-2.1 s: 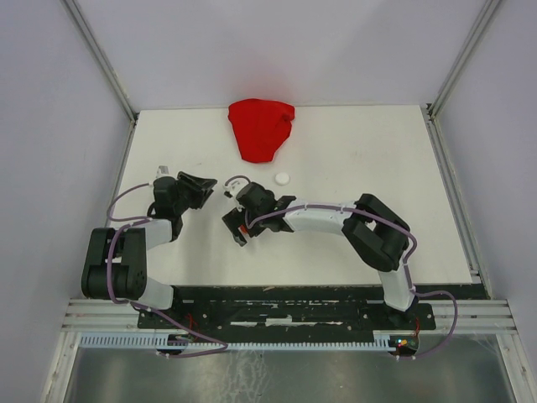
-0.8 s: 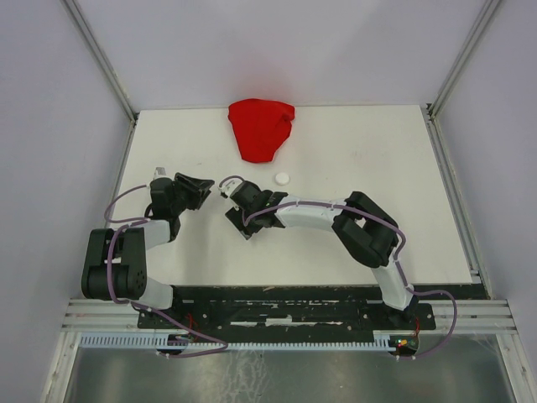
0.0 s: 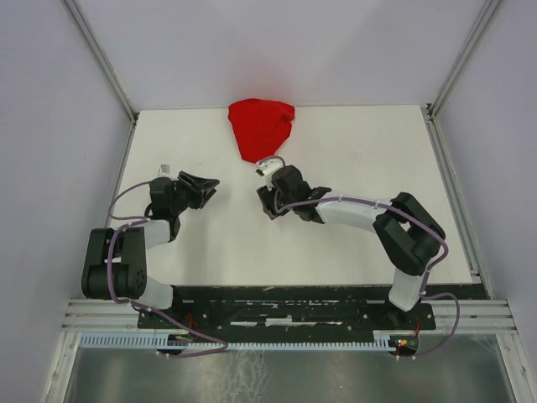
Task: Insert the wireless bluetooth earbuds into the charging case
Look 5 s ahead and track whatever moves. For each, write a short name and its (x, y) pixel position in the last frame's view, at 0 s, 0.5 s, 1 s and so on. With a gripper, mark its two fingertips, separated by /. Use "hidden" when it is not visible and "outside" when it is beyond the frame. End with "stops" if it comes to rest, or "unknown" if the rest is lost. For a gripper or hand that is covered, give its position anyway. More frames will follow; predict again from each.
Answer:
orange charging case: hidden (270, 194) (270, 194) (270, 194) (270, 194) (270, 194) (271, 193) (272, 190) (274, 180) (277, 180) (279, 180)
robot's left gripper: (215, 189)/(218, 181) (248, 184)/(250, 179) (260, 190)/(262, 186) (263, 195)/(266, 191) (267, 195)/(270, 192) (267, 195)/(269, 192) (268, 194)/(269, 192) (268, 189)/(269, 187) (269, 180)/(270, 178) (275, 180)/(275, 178) (275, 181)/(276, 179)
robot's right gripper: (264, 210)/(275, 202) (267, 201)/(277, 192) (266, 202)/(275, 193) (267, 202)/(276, 193) (267, 202)/(276, 193) (267, 202)/(276, 193) (265, 203)/(278, 190) (276, 179)/(298, 167) (280, 185)/(304, 176) (284, 188)/(308, 180) (284, 182)/(307, 175)

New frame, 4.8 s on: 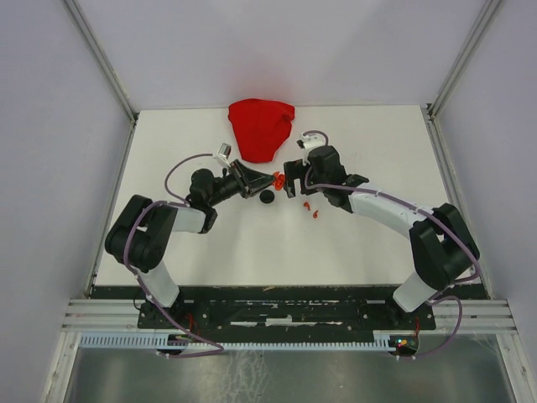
orange charging case: (279, 181) (278, 179) (275, 176) (269, 174) (263, 172) stops
robot's left gripper: (275, 181)/(276, 179) (277, 182)/(277, 179) (273, 177)/(272, 175) (262, 170)/(261, 167) (260, 172)/(259, 169) stops
robot's right gripper: (284, 186)/(308, 179) (282, 178)/(306, 172) (291, 174)/(315, 170) (302, 185)/(320, 182) (298, 196)/(310, 193) (301, 202)/(313, 200) (302, 204)/(311, 202) stops

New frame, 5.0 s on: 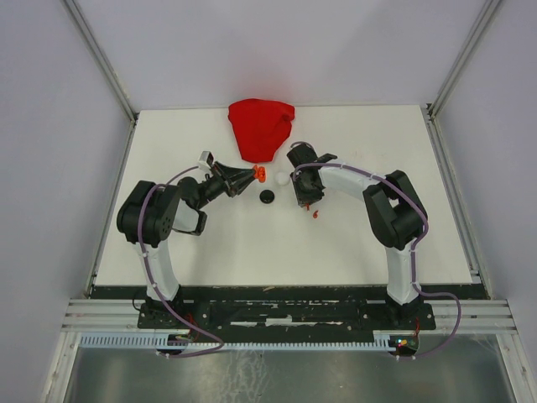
orange charging case: (259, 174) (259, 174) (259, 174) (259, 174) (261, 175) (267, 177) (272, 179) (277, 176) (280, 173) stops
robot's left gripper: (256, 174)/(255, 171) (256, 174)/(255, 171) (256, 174)/(255, 171) (256, 174)/(255, 171) (256, 175)/(255, 172) (265, 180)/(264, 176) (270, 181)/(269, 177) (274, 178)/(273, 174) (278, 172)/(276, 168) stops
robot's right gripper: (302, 205)/(309, 203) (302, 204)/(309, 203) (302, 204)/(309, 203) (304, 204)/(307, 203) (306, 200)/(309, 199) (297, 176)/(300, 174) (288, 165)/(291, 163) (282, 158)/(285, 156) (282, 161)/(284, 159) stops

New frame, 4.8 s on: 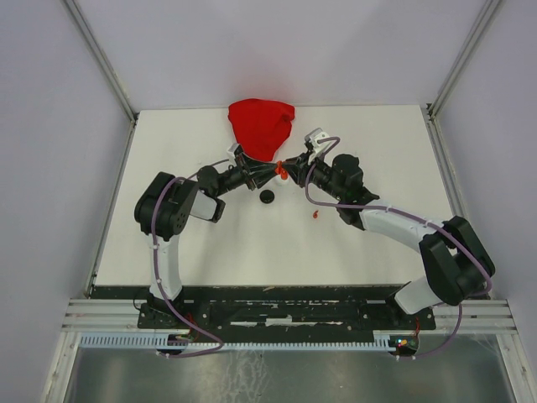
orange earbud: hidden hidden hidden hidden (284, 158) (286, 160) (289, 164) (291, 167) (292, 171) hidden hidden
robot's left gripper: (279, 170)/(278, 166) (279, 169)/(278, 165) (280, 167)/(278, 163) (279, 163)/(277, 159) (279, 162)/(277, 158) (279, 163)/(277, 159) (282, 167)/(281, 164) (283, 170)/(282, 166) (284, 174)/(283, 170) stops
robot's right gripper: (282, 163)/(284, 161) (282, 165)/(284, 163) (282, 164)/(284, 162) (282, 163)/(285, 160) (279, 166)/(286, 160) (288, 153)/(306, 144) (303, 163)/(324, 156) (299, 174)/(318, 167) (295, 174)/(314, 167) (292, 178)/(303, 171) (289, 177)/(297, 172)

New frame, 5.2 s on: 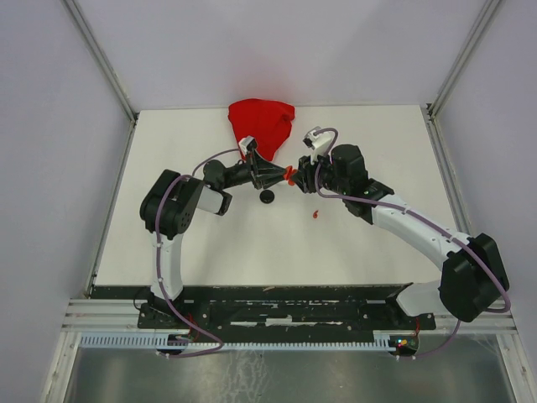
robot's left gripper: (288, 175)/(287, 171) (288, 175)/(287, 171) (289, 175)/(288, 171) (289, 177)/(288, 174) (289, 179)/(288, 175) (290, 183)/(289, 180) (290, 186)/(289, 182) (290, 183)/(289, 179) stops

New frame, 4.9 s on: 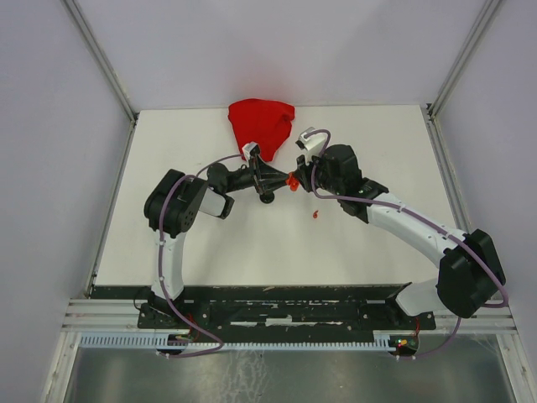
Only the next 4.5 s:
robot's right gripper: (294, 173)/(296, 171) (295, 172)/(296, 171) (295, 172)/(297, 171) (295, 173)/(297, 172) (295, 173)/(297, 172) (295, 173)/(297, 172) (293, 172)/(298, 169) (292, 170)/(299, 167) (292, 169)/(302, 164) (296, 169)/(307, 163)

